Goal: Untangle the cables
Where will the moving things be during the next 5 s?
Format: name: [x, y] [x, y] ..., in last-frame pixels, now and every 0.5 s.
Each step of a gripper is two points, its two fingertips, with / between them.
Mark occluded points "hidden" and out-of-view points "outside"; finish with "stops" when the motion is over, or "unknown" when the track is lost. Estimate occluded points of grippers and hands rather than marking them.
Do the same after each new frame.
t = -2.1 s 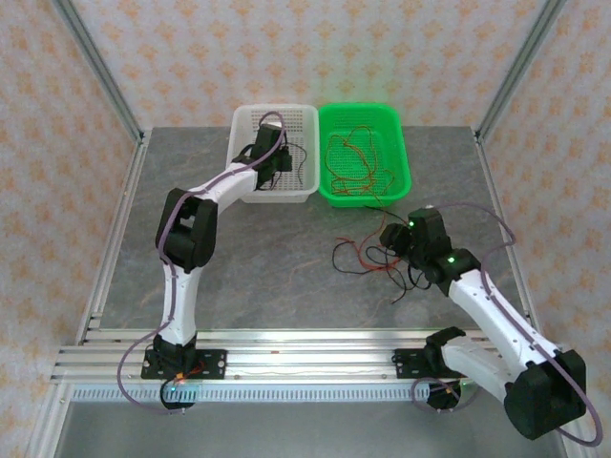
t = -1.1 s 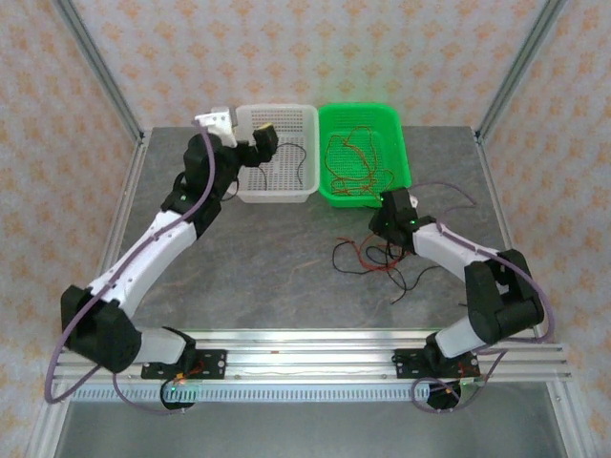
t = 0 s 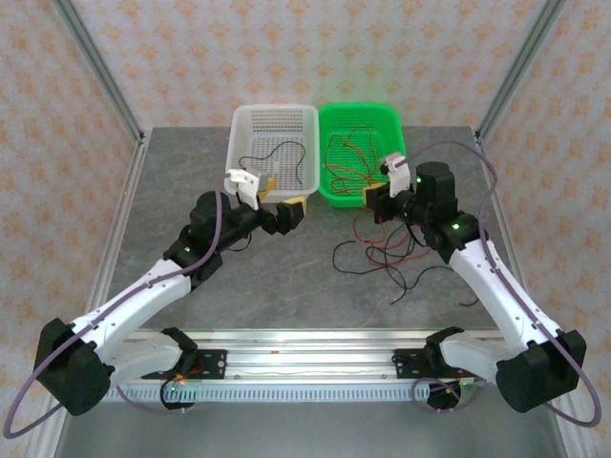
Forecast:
red cable: [383, 224] [382, 224] [384, 225] [382, 220] [381, 213] [379, 201] [384, 159] [386, 112] [379, 107] [368, 111] [357, 149]
red cable: [386, 248] [383, 245] [378, 246] [376, 247] [375, 247] [376, 246] [370, 251] [362, 250] [355, 250] [348, 249] [346, 244]
black cable: [426, 272] [426, 267] [425, 262] [423, 260] stops
black cable: [389, 242] [389, 242] [389, 242] [389, 242] [388, 242] [387, 242] [381, 245] [373, 247] [368, 248] [364, 248] [361, 248]
robot's left gripper: [276, 182]/[304, 197] [298, 209]/[320, 232] [319, 228]/[337, 259] [364, 252]/[374, 279] [375, 240]/[388, 263] [380, 241]/[380, 241] [349, 252]/[349, 252] [337, 247]/[337, 247] [325, 251]/[325, 251] [323, 247]/[323, 247] [330, 224]/[330, 224]
robot's right gripper: [366, 190]/[366, 190] [359, 197]/[359, 197] [365, 199]/[365, 198] [368, 192]/[369, 191] [372, 190]/[372, 190] [376, 180]/[376, 180] [410, 102]/[410, 102] [430, 37]/[430, 37] [431, 0]/[432, 0] [400, 29]/[400, 29] [371, 130]/[371, 130]

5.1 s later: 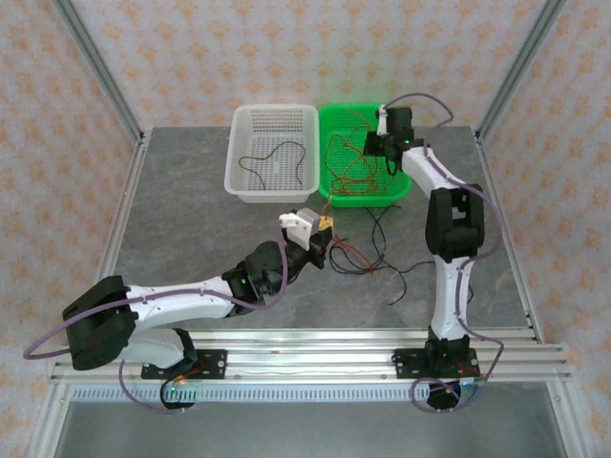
red cable: [346, 242] [343, 227] [341, 211] [336, 205] [336, 177] [335, 149] [347, 138] [356, 150] [363, 161] [362, 164] [357, 167]
robot's left gripper: [331, 219]/[331, 219] [335, 201]/[335, 201] [334, 183]/[334, 183] [335, 176]/[335, 176] [337, 173]/[337, 173] [332, 112]/[332, 112] [351, 87]/[351, 87] [361, 122]/[361, 122] [361, 148]/[366, 150] [355, 144]/[372, 154] [334, 130]/[354, 140]
robot's right gripper: [369, 141]/[370, 141] [361, 146]/[371, 146] [375, 144]/[391, 145] [369, 226]/[381, 237] [349, 234]/[357, 250] [363, 231]/[373, 245] [366, 248]/[379, 260] [373, 255]/[387, 267] [375, 252]/[391, 264] [381, 246]/[397, 258] [386, 244]/[404, 255]

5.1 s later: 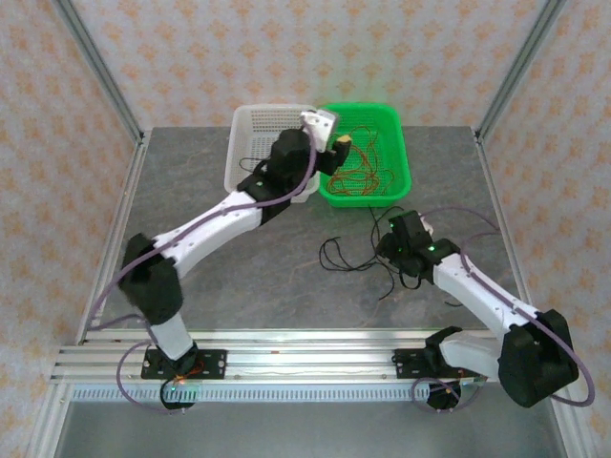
black cable: [414, 258] [414, 258] [414, 258] [411, 251] [406, 231] [389, 203] [363, 176] [337, 149] [319, 147] [303, 152] [290, 156]
robot's left gripper: [324, 128]/[344, 137] [298, 176]/[317, 183] [290, 185]/[309, 192] [289, 186]/[307, 192] [288, 187]/[303, 192] [302, 203]/[316, 211] [290, 198]/[305, 206] [272, 201]/[288, 208] [263, 205]/[279, 211] [259, 205]/[276, 210] [260, 201]/[277, 206]
robot's right gripper: [385, 247]/[403, 259] [380, 262]/[395, 278] [387, 256]/[399, 274] [390, 254]/[397, 267] [401, 226]/[401, 226] [412, 192]/[412, 192] [394, 165]/[395, 165] [355, 122]/[356, 122] [316, 98]/[316, 98] [287, 134]/[288, 134] [290, 146]/[291, 145]

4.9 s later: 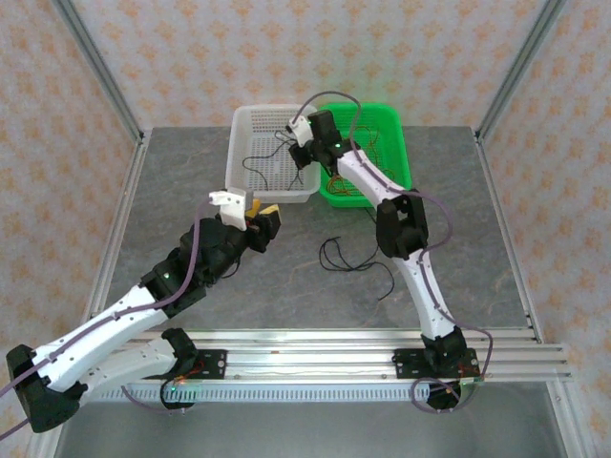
black cable: [358, 267] [358, 267] [358, 267] [358, 267] [358, 267] [358, 267] [358, 267] [356, 253] [350, 218] [344, 183] [331, 163]
robot's left gripper: [259, 201]/[276, 206] [261, 201]/[278, 205] [258, 206]/[275, 208] [284, 233]/[299, 237] [314, 254]/[323, 257] [322, 257]/[330, 259] [314, 257]/[324, 261] [324, 260]/[324, 260] [329, 221]/[329, 221] [329, 196]/[329, 196] [295, 105]/[295, 105]
robot's right gripper: [291, 151]/[291, 151] [285, 156]/[299, 152] [291, 137]/[309, 139] [322, 167]/[342, 171] [373, 200]/[391, 206] [376, 214]/[394, 220] [378, 218]/[396, 225] [376, 221]/[394, 227] [370, 245]/[387, 252] [360, 237]/[373, 248] [358, 235]/[371, 247]

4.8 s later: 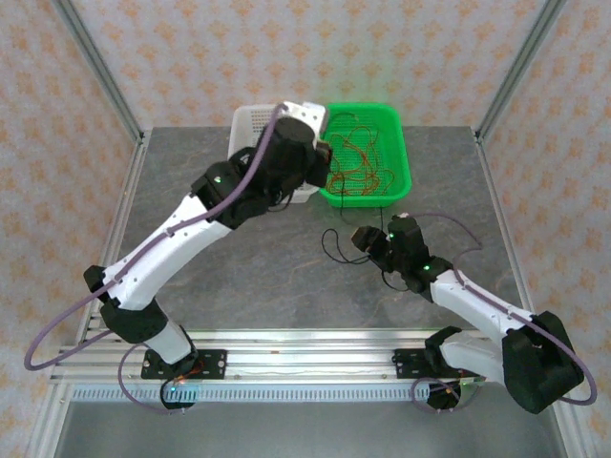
black cable: [341, 162] [317, 163] [292, 164] [268, 165] stops
black cable: [352, 243] [352, 243] [352, 243] [352, 243] [352, 243] [352, 243] [353, 243] [355, 242] [356, 241] [348, 222] [332, 190]
robot's left gripper: [320, 145]/[320, 145] [271, 86]/[271, 86] [256, 95]/[256, 95] [265, 147]/[265, 147] [267, 177]/[268, 177] [269, 165]/[285, 165] [263, 125]/[284, 126] [253, 154]/[274, 157] [252, 170]/[273, 174] [259, 203]/[277, 208] [257, 204]/[275, 209]
robot's right gripper: [356, 236]/[369, 247] [359, 236]/[372, 247] [359, 240]/[372, 252] [363, 245]/[377, 257] [367, 250]/[382, 263] [369, 245]/[385, 257] [367, 236]/[382, 246] [373, 243]/[381, 247] [382, 237]/[382, 237] [381, 218]/[381, 218] [370, 191]/[370, 191]

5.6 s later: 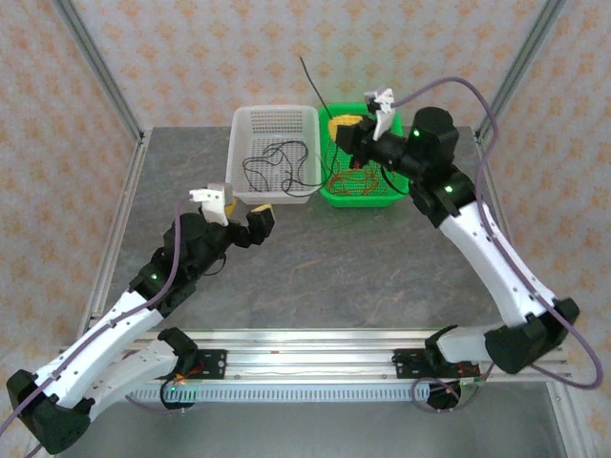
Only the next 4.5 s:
black cable: [313, 153] [289, 137] [281, 146] [281, 163] stops
robot's left gripper: [235, 199]/[269, 205] [227, 199]/[261, 202] [219, 197]/[255, 199] [212, 195]/[249, 195] [201, 194]/[240, 190] [152, 189]/[189, 172] [154, 234]/[186, 219] [162, 222]/[195, 211] [167, 214]/[200, 205] [174, 211]/[208, 205]
robot's right gripper: [331, 124]/[332, 124] [292, 102]/[292, 102] [283, 120]/[283, 120] [279, 149]/[286, 147] [281, 155]/[297, 151] [325, 151]/[363, 147] [408, 211]/[444, 219] [417, 221]/[451, 230] [417, 204]/[449, 212] [416, 205]/[448, 212]

